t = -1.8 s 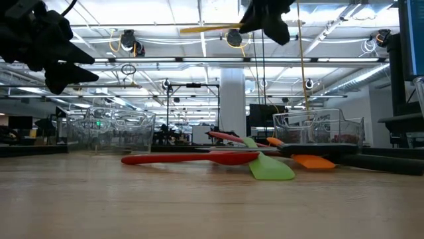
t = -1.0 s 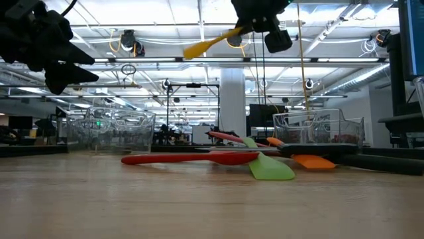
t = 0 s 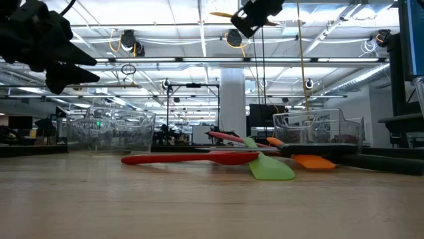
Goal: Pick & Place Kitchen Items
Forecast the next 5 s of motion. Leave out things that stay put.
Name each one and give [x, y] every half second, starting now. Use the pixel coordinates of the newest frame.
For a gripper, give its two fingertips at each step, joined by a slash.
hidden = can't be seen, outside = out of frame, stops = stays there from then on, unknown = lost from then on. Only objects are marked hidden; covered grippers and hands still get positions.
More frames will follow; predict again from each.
yellow spatula: [244, 19] hidden hidden hidden hidden hidden hidden [290, 9] [347, 20] [397, 42] [384, 35]
robot's left gripper: [100, 80]/[97, 64] [102, 80]/[101, 67] [103, 79]/[105, 70] [103, 78]/[104, 71] [104, 77]/[104, 72] [104, 77]/[101, 71] stops
robot's right gripper: [251, 22]/[253, 20] [258, 15]/[261, 15] [277, 14]/[280, 14] [280, 16]/[283, 17] [270, 6]/[273, 8] outside outside outside outside outside outside

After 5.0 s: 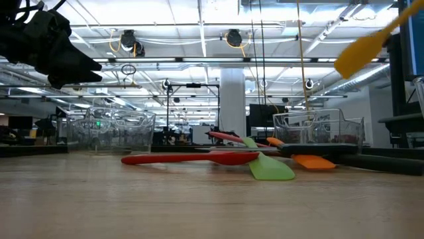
robot's left gripper: [103, 79]/[102, 69] [103, 79]/[102, 69] [103, 79]/[102, 69] [103, 79]/[102, 69] [103, 80]/[102, 68] [103, 80]/[102, 68] [103, 79]/[103, 68] [103, 79]/[103, 67] [103, 79]/[102, 68] [102, 78]/[97, 65] [105, 69]/[101, 55]

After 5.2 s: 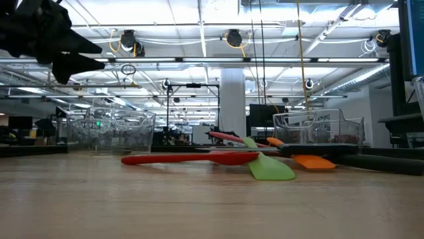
black-handled knife: [286, 149] [286, 149] [286, 149] [286, 149] [286, 149] [286, 149] [286, 149] [286, 149] [286, 149] [287, 142] [267, 93]
robot's right gripper: outside outside outside [265, 21]/[263, 23] [295, 83]/[288, 86] [330, 97]/[312, 104] [336, 138]/[317, 137] [333, 154]/[315, 149] [327, 153]/[316, 149] [329, 149]/[322, 148] [305, 99]/[299, 99]

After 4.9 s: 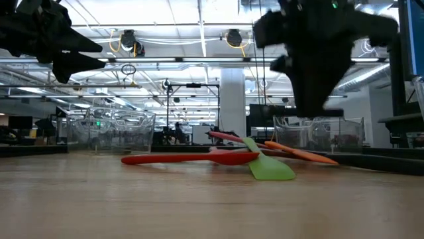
black-handled knife: [277, 113] [229, 13] hidden hidden hidden hidden [239, 3] hidden hidden hidden hidden
robot's left gripper: [106, 65]/[103, 50] [106, 65]/[103, 50] [106, 65]/[103, 50] [106, 65]/[103, 50] [106, 65]/[103, 50] [106, 65]/[103, 50] [106, 65]/[103, 49] [111, 45]/[110, 24] [127, 29]/[127, 8] [157, 2]/outside outside
robot's right gripper: [312, 113]/[307, 113] [250, 20]/[248, 24] outside outside outside outside outside [228, 10]/[232, 11] [240, 15]/[244, 16] [222, 8]/[226, 10] outside

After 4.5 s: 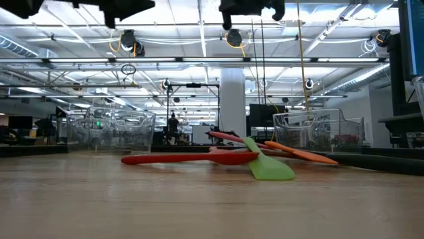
black-handled knife: hidden hidden hidden [200, 2] hidden hidden [197, 1] [196, 3] [191, 15] [164, 40] [144, 66]
robot's left gripper: [157, 2]/outside outside outside outside outside outside outside outside [198, 17]/[198, 13] [168, 51]/[170, 49] [148, 72]/[151, 70]
robot's right gripper: [222, 8]/[226, 10] outside outside outside outside outside outside outside [197, 7]/[203, 23] [201, 19]/[207, 32] [221, 12]/[222, 16]

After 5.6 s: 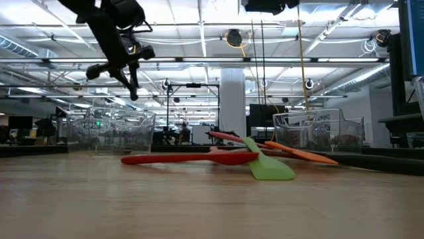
black-handled knife: [133, 85] [117, 100] [109, 110] [108, 123] [106, 135] [107, 140] [109, 145] stops
robot's left gripper: [135, 90]/[138, 89] [118, 103]/[122, 103] [106, 112]/[110, 113] [103, 127]/[108, 128] [99, 138]/[105, 139] [103, 139]/[110, 141] [100, 135]/[114, 139] [109, 98]/[123, 98] [115, 74]/[127, 71] [147, 57]/[154, 52] [161, 41]/[166, 35]
robot's right gripper: [251, 3]/[248, 7] [255, 13]/[251, 16] [256, 16]/[252, 18] [259, 20]/[254, 22] [259, 20]/[254, 22] [258, 23]/[254, 24] [258, 23]/[254, 24] [258, 23]/[254, 24] [260, 25]/[255, 27] [270, 34]/[266, 38] [291, 32]/[283, 39]

